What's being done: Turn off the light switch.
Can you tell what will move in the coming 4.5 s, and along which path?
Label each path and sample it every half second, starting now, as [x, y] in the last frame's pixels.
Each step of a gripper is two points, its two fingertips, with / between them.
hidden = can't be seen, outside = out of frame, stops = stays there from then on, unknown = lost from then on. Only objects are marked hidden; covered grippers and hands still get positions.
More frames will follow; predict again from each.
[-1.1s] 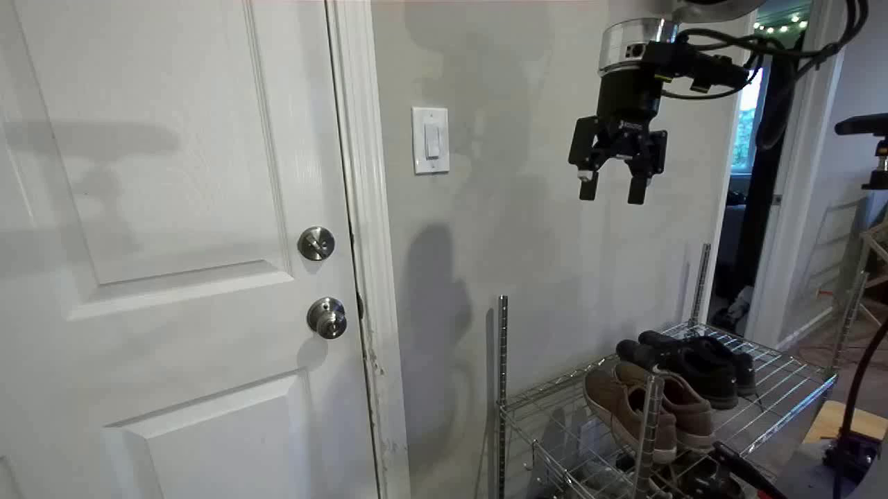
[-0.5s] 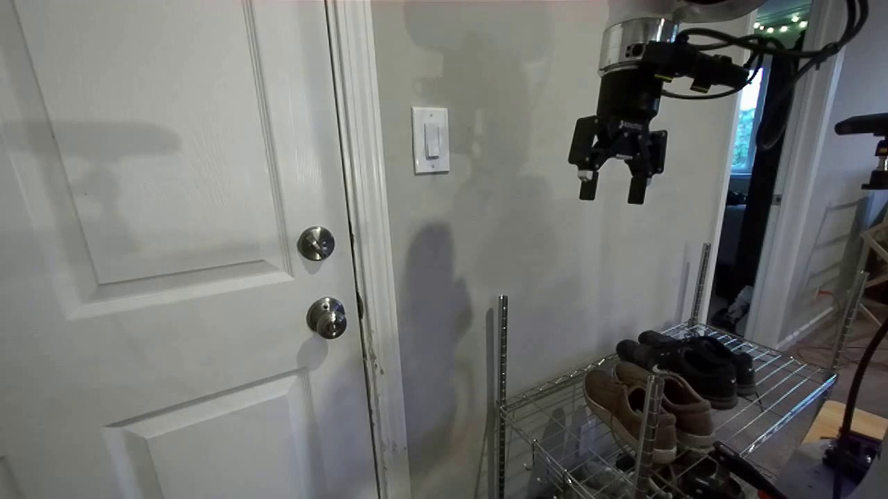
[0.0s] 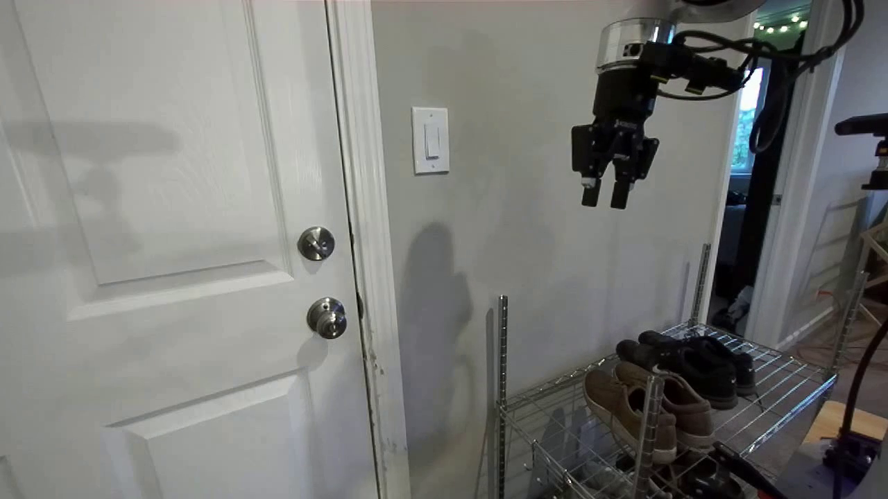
black robot gripper: [588, 205]/[617, 207] [554, 199]/[575, 201] [519, 192]/[532, 195] [485, 185]/[491, 189] [463, 174]/[467, 178] [441, 163]/[445, 167] [435, 155]/[439, 158] [436, 152]/[440, 155] [438, 165]/[443, 167] [445, 195]/[450, 198]

